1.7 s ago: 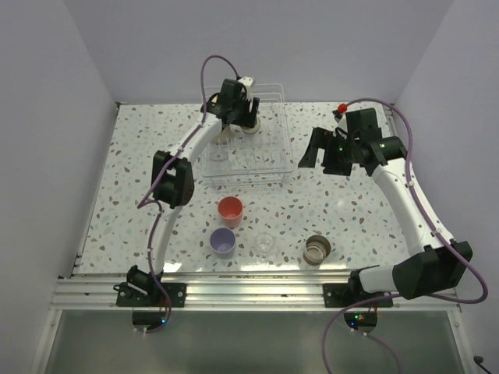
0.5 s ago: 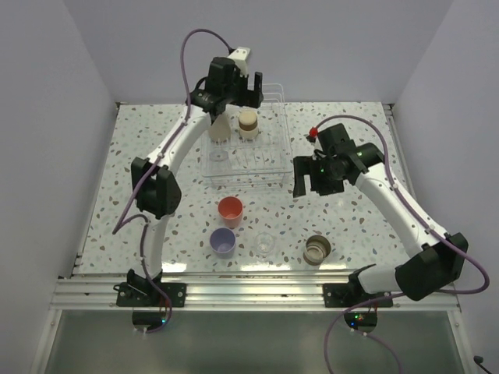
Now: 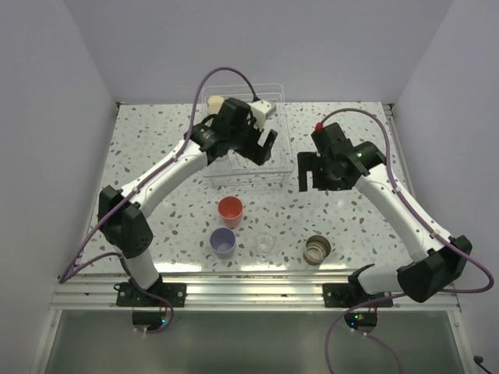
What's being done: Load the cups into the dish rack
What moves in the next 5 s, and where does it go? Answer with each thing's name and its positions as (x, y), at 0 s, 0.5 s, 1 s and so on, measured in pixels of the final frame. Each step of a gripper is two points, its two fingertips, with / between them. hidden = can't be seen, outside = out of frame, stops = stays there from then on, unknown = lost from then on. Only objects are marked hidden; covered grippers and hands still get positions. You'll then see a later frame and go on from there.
small clear glass: (265, 244) (265, 244) (265, 244) hidden hidden (267, 122) (267, 114) (268, 114) (270, 115) (273, 116) (280, 111)
robot's left gripper: (248, 142)/(269, 156) (257, 215)/(265, 227) (270, 236)/(276, 248) (268, 252)/(273, 262) (272, 248)/(272, 249) (262, 133)/(263, 134) (266, 117)/(266, 117) (266, 115)/(266, 115) (268, 111)/(268, 111) (268, 116)/(269, 117) (238, 124)/(252, 124)
robot's right gripper: (302, 188)/(331, 187) (309, 167)/(339, 170) (311, 176)/(342, 179) (313, 185)/(344, 187) (313, 180)/(344, 183) (291, 109)/(311, 122) (277, 95)/(286, 113) (275, 96)/(282, 114) (272, 103)/(276, 115) (275, 106)/(282, 117) (283, 104)/(294, 112)

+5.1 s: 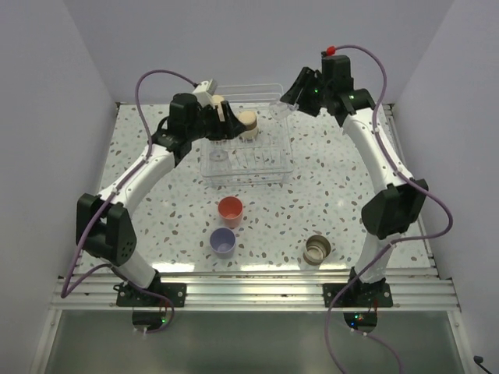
small clear glass: (283, 109) hidden hidden hidden hidden (269, 126) stops
coral red cup: (230, 211) (230, 211) (230, 211) (230, 211) (230, 211) (230, 211) (230, 211) (230, 211) (248, 180) (251, 138) (253, 116)
robot's left gripper: (229, 128)/(246, 128) (214, 137)/(233, 139) (215, 138)/(234, 140) (216, 138)/(234, 140) (215, 142)/(234, 143) (219, 149)/(238, 153) (232, 188)/(249, 198) (236, 216)/(241, 219) (255, 188)/(255, 188) (239, 127)/(240, 127) (241, 115)/(241, 115)
robot's right gripper: (282, 100)/(294, 107) (267, 102)/(280, 104) (270, 117)/(283, 118) (266, 125)/(279, 125) (259, 125)/(281, 125) (265, 101)/(291, 102) (290, 110)/(319, 113) (298, 122)/(327, 125) (299, 120)/(328, 124) (279, 107)/(294, 118) (272, 104)/(280, 120)

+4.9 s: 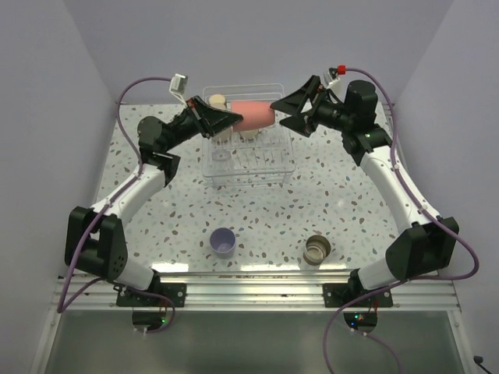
coral red cup: (253, 115) (254, 118) (259, 115) (266, 131) (275, 147) (278, 149) (276, 152) (274, 159) stops
robot's left gripper: (241, 115)/(241, 115) (242, 117)/(241, 117) (243, 119)/(243, 118) (223, 137)/(236, 134) (212, 143)/(229, 142) (211, 147)/(228, 146) (212, 148)/(228, 146) (212, 148)/(229, 147) (224, 162)/(242, 167) (231, 217)/(243, 225) (227, 249)/(234, 253)
robot's right gripper: (272, 105)/(281, 121) (259, 106)/(266, 121) (258, 106)/(264, 117) (279, 108)/(296, 113) (271, 141)/(290, 137) (270, 144)/(288, 139) (269, 146)/(287, 140) (268, 152)/(293, 144) (270, 129)/(298, 122) (273, 144)/(300, 138) (278, 151)/(306, 145)

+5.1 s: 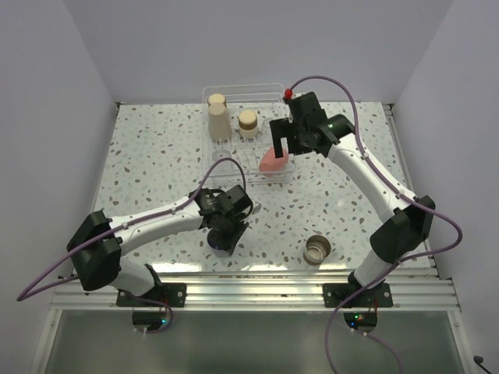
lavender cup: (221, 242) (242, 175) (256, 120) (257, 117) (259, 117) (254, 122) (252, 134) (251, 143) (251, 148) (252, 155) (253, 159)
robot's left gripper: (228, 250)/(231, 252) (245, 180)/(246, 180) (252, 123)/(253, 123) (252, 117)/(252, 117) (255, 117)/(252, 118) (217, 138)/(236, 134) (202, 155)/(225, 152) stops
robot's right gripper: (278, 152)/(306, 146) (275, 131)/(304, 127) (267, 110)/(284, 119) (263, 101)/(270, 108) (262, 102)/(270, 110) (268, 100)/(283, 105) (246, 122)/(264, 120) (244, 131)/(261, 127) (245, 137)/(261, 133) (246, 148)/(262, 142) (245, 158)/(269, 148)

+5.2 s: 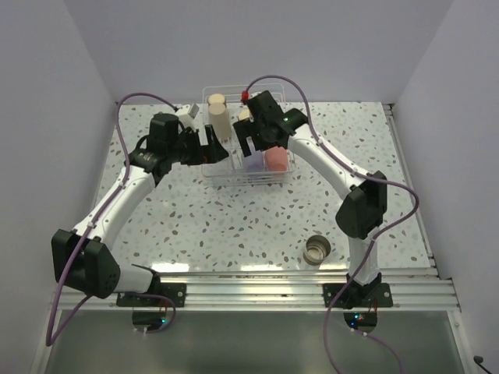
cream cup with brown band: (317, 249) (317, 249) (317, 249) (316, 249) (313, 237) (299, 188) (263, 91) (257, 80) (254, 76) (251, 74) (250, 72)
robot's left gripper: (205, 156)/(227, 154) (266, 171)/(285, 185) (291, 222)/(304, 243) (302, 230)/(312, 248) (309, 241)/(309, 241) (292, 165)/(292, 165) (256, 94)/(256, 94) (250, 82)/(250, 82) (249, 77)/(249, 77) (249, 77)/(248, 76) (247, 102)/(240, 93)
robot's right gripper: (247, 151)/(273, 141) (307, 129)/(338, 130) (320, 139)/(351, 143) (322, 142)/(354, 146) (326, 144)/(357, 149) (319, 89)/(351, 98) (265, 67)/(279, 85) (266, 61)/(275, 80) (259, 64)/(267, 82) (258, 66)/(265, 80) (255, 68)/(264, 81)

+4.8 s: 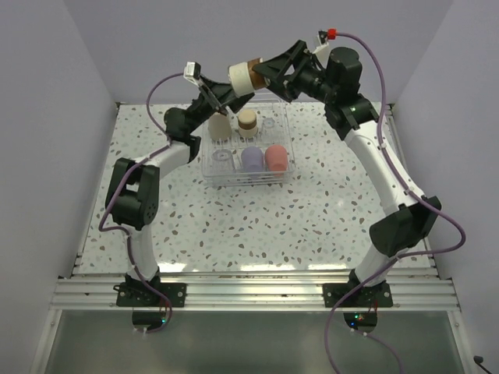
cream cup with brown band: (248, 76) (257, 70) (267, 84) (270, 102) (266, 106) stops
robot's left gripper: (253, 92)/(246, 86) (225, 105)/(225, 98) (211, 126)/(224, 121) (210, 139)/(224, 133) (210, 147)/(225, 141) (210, 150)/(224, 144) (210, 148)/(224, 142) (205, 150)/(221, 145) (188, 150)/(208, 144) (165, 149)/(189, 141) (139, 192)/(165, 183)
robot's right gripper: (255, 68)/(263, 81) (262, 52)/(276, 62) (267, 83)/(284, 87) (266, 93)/(284, 95) (258, 108)/(275, 108) (260, 108)/(277, 108) (257, 105)/(280, 105) (263, 76)/(288, 79) (296, 82)/(327, 87) (331, 151)/(363, 154) (324, 190)/(353, 189)

